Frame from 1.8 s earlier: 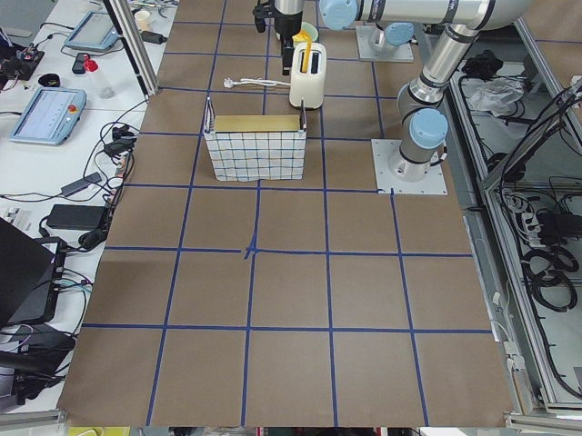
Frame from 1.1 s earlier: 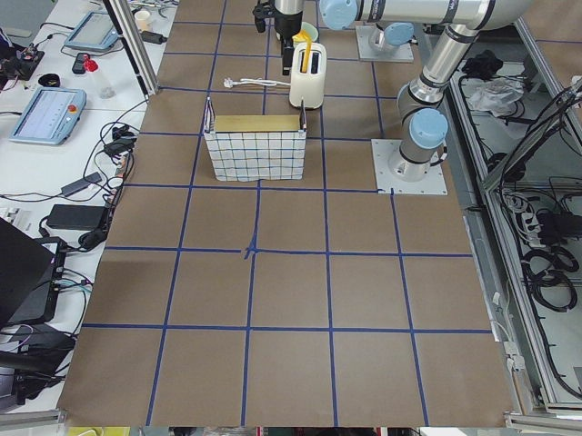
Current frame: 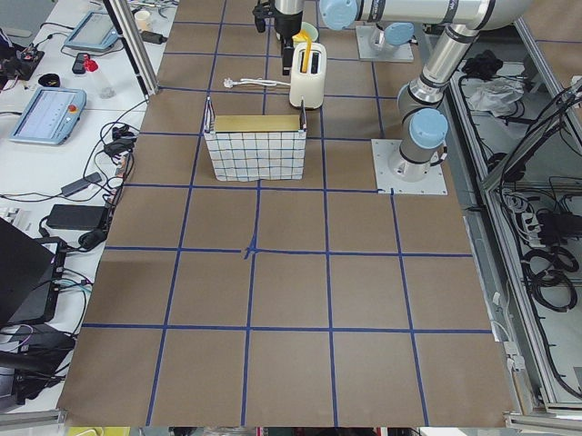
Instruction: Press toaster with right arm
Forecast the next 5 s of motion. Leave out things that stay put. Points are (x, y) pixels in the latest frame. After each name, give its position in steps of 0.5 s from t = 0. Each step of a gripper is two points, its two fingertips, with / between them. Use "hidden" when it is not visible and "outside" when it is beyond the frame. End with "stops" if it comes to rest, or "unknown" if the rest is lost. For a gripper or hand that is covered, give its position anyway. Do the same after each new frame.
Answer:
robot's right gripper: outside outside outside (294, 10)/(295, 1) (304, 21)/(304, 21) (307, 29)/(307, 29) (309, 35)/(309, 35) (308, 37)/(308, 37) (310, 39)/(310, 39) stops

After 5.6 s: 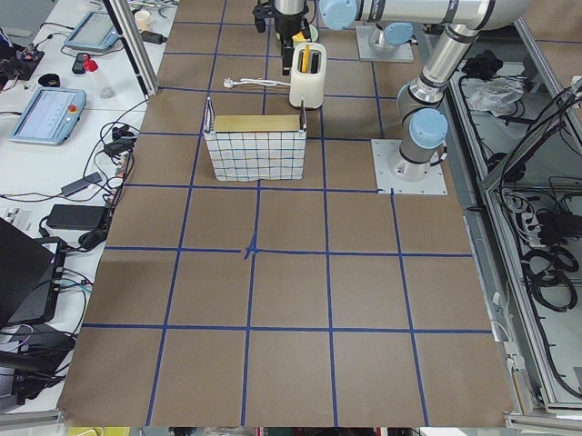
robot's right gripper: (311, 46)/(311, 46) (310, 48)/(310, 48) (309, 51)/(309, 51) (304, 43)/(304, 43) (290, 10)/(291, 10) outside outside outside outside outside outside

